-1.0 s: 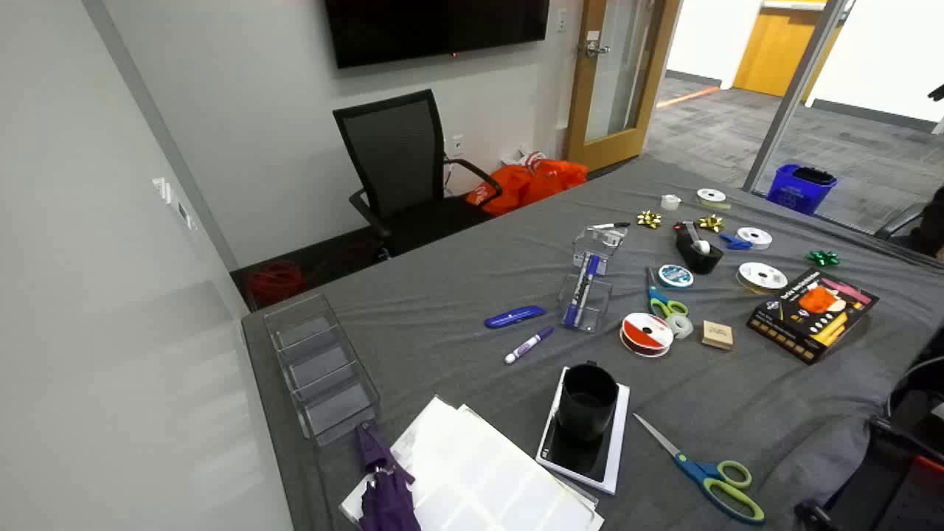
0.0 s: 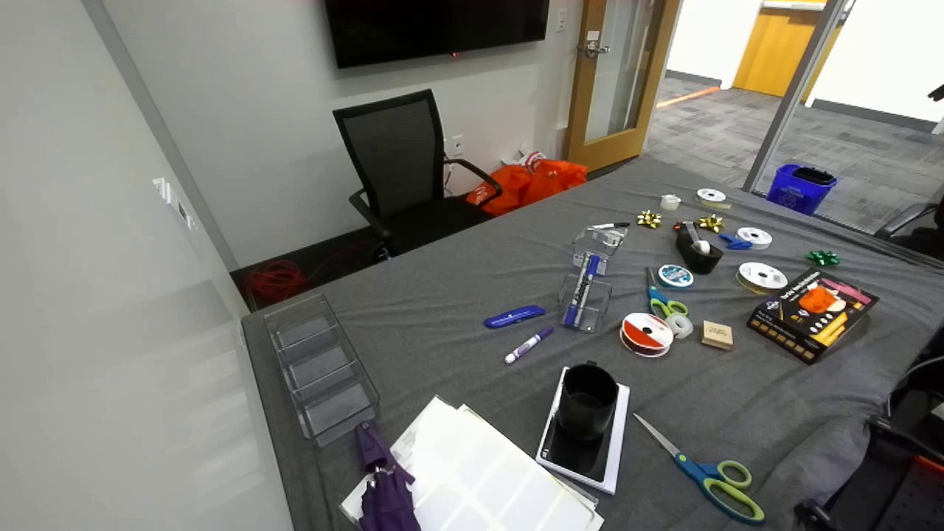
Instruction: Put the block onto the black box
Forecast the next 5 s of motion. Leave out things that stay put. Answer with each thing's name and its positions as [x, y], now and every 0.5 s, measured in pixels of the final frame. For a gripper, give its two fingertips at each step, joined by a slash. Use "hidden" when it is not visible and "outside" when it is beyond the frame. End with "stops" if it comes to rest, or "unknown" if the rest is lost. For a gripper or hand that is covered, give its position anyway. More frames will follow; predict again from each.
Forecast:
gripper: outside outside [943, 202]/[939, 227] [874, 216]/[866, 240] [843, 226]/[851, 255] [838, 226]/[846, 254] [791, 256]/[794, 284] [750, 277]/[753, 305] [736, 296]/[741, 323] [734, 300]/[738, 326] [728, 303]/[733, 331]

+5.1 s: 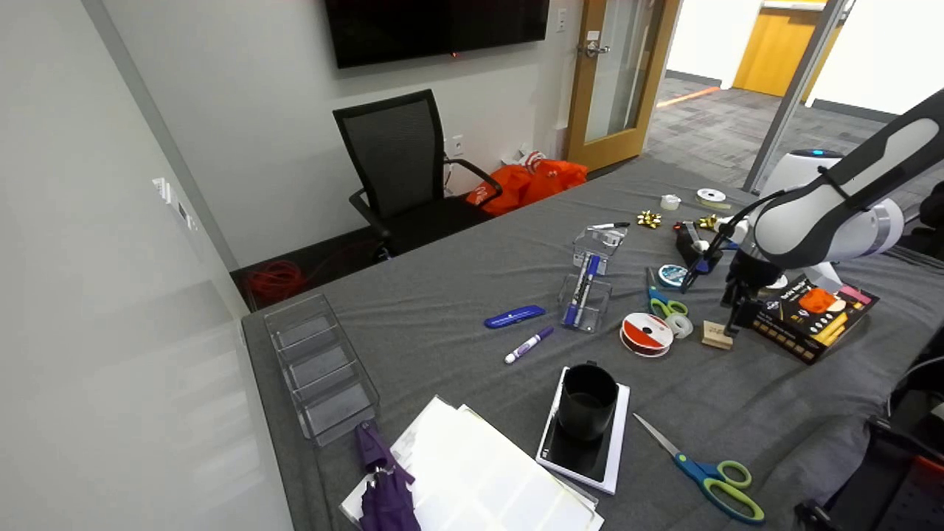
small wooden block: [717, 335] [717, 335] [717, 335] [719, 332] [716, 311] [718, 289] [726, 272] [763, 285] [781, 294] [792, 300] [804, 306]
gripper: [725, 306]/[730, 333] [719, 318]/[723, 346] [715, 330]/[717, 348] [717, 328]/[720, 346] [720, 311]/[720, 327] [711, 279]/[707, 292] [727, 270]/[723, 283] [760, 281]/[763, 296] [795, 294]/[805, 311] [808, 289]/[823, 311] [809, 283]/[829, 314]

